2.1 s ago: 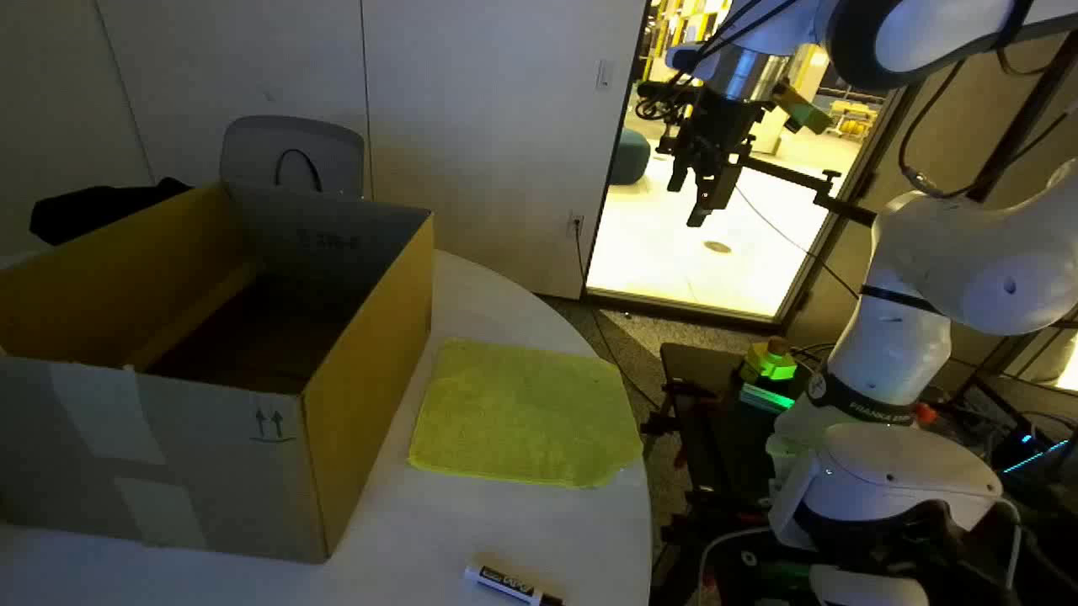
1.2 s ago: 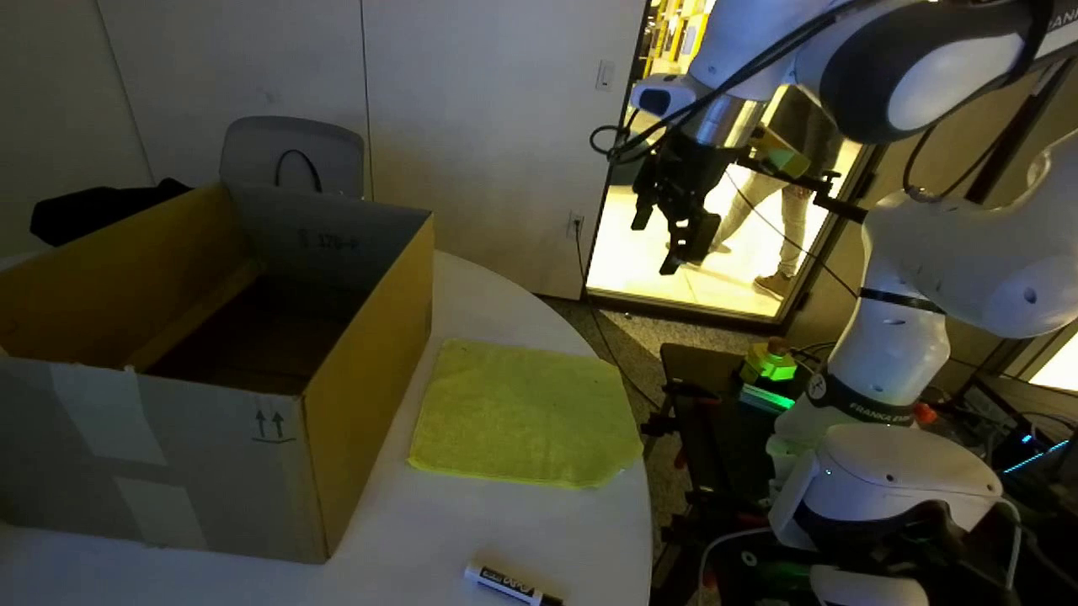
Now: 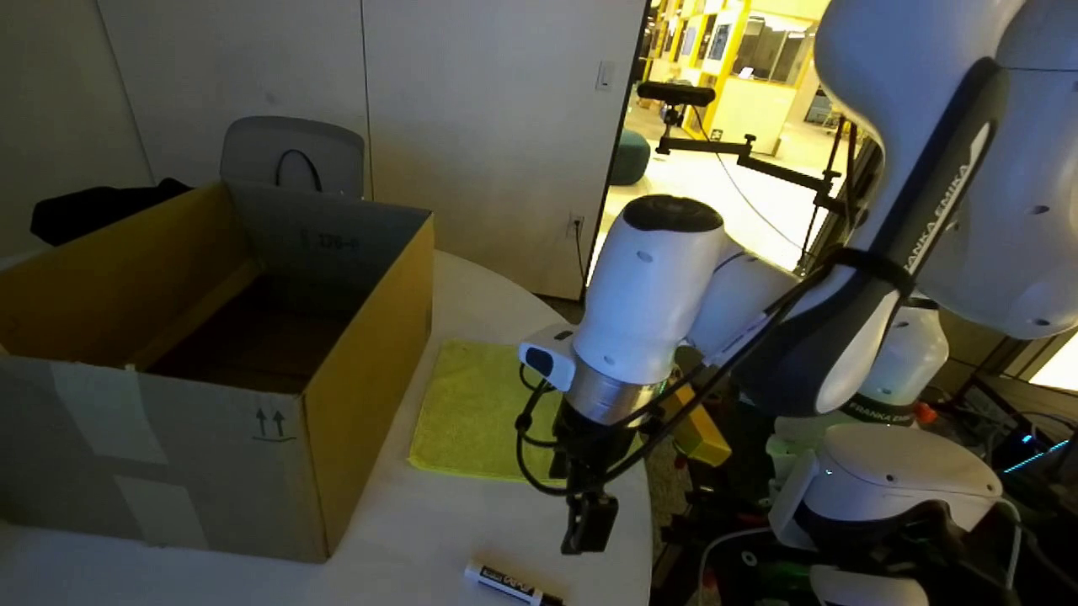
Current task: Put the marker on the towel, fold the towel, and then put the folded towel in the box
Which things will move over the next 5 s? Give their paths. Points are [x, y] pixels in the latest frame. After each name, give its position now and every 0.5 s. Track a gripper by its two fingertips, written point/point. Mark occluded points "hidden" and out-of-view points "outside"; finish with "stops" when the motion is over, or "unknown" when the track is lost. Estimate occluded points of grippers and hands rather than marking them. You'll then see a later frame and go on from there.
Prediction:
white marker with black cap: [514, 587] [514, 587] [514, 587] [516, 574] [524, 532] [532, 491] [539, 455] [544, 428] [547, 408] stops
gripper: [556, 477]/[570, 547] [537, 530]/outside [516, 561]/outside [508, 571]/outside [522, 578]/[527, 600] [539, 526]/[545, 540] [541, 424]/[545, 435] [547, 394]/[548, 404] [551, 398]/[552, 414] [550, 377]/[549, 421] [547, 394]/[551, 447]

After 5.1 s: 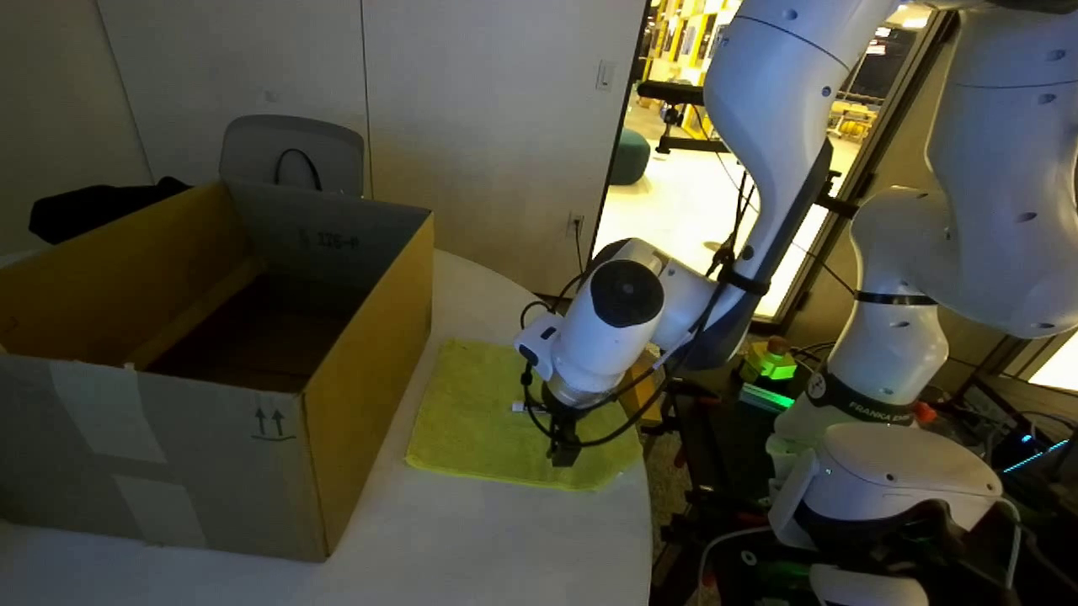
yellow towel: [522, 416] [522, 416] [523, 416] [526, 417] [529, 413] [532, 400] [534, 399] stops
gripper: [547, 401]/[552, 454] [550, 447]/[566, 503] [552, 457]/[570, 509] [555, 472]/[563, 492] [557, 463]/[558, 464] [564, 410]/[564, 412] [571, 384]/[572, 392] [579, 361]/[579, 390] [575, 329]/[577, 361] [559, 342]/[567, 373] [546, 350]/[553, 373]

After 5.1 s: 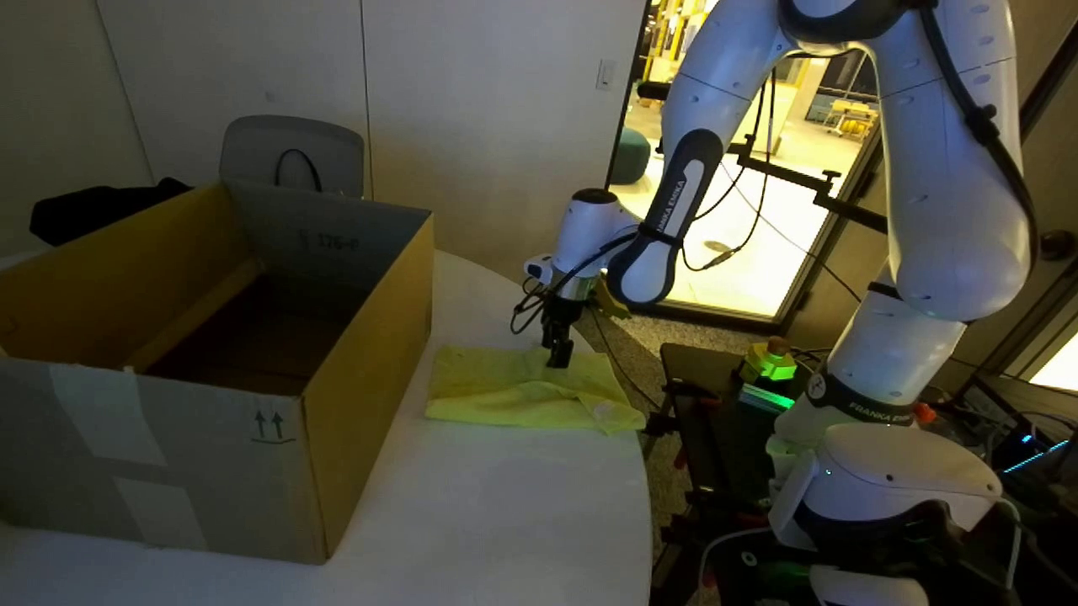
yellow towel: [531, 391] [527, 380] [526, 380] [527, 387] [529, 394] [531, 399] [531, 399] [531, 399] [529, 398] [523, 395] [515, 363]
gripper: [545, 350]/[551, 371] [537, 358]/[539, 362] [529, 358]/[530, 361] [534, 377]/[536, 380] [547, 420]/[551, 423] [536, 413]/[563, 429] [520, 383]/[564, 411] [519, 387]/[564, 413] [512, 396]/[556, 418] [507, 396]/[539, 413] [516, 362]/[525, 368]

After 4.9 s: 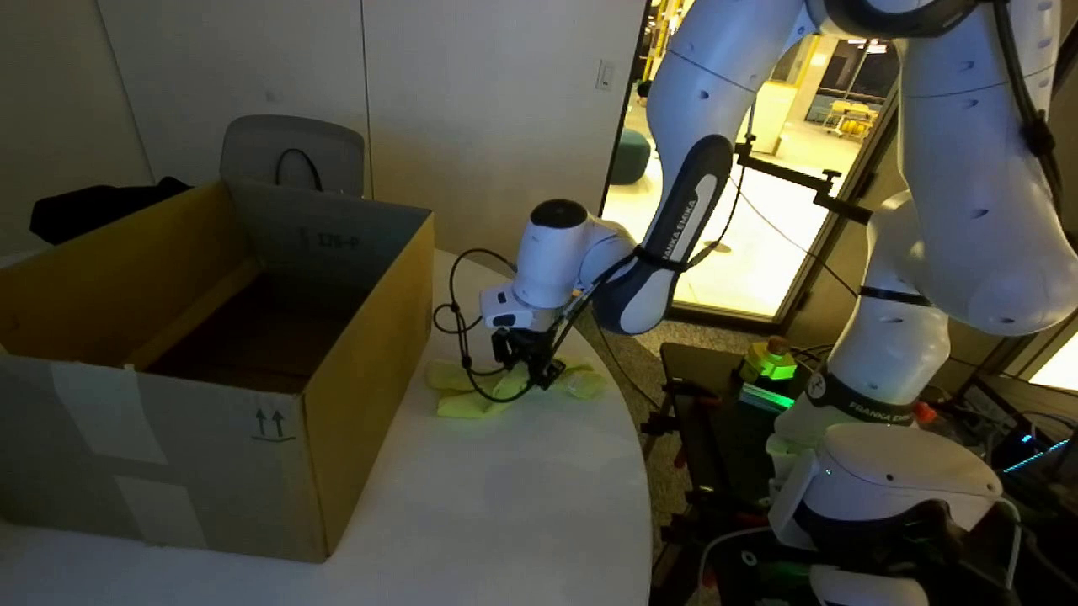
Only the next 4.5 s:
yellow towel: [514, 385] [520, 302] [495, 221] [409, 188] [322, 174] [292, 255] [286, 360] stops
gripper: [513, 382]/[527, 390] [521, 289]/[526, 294] [496, 201]/[499, 207] [407, 140]/[408, 147] [324, 139]/[322, 145] [293, 212]/[290, 224] [294, 205]/[293, 244] [352, 158]/[359, 198] [447, 143]/[456, 176] [545, 166]/[558, 195]

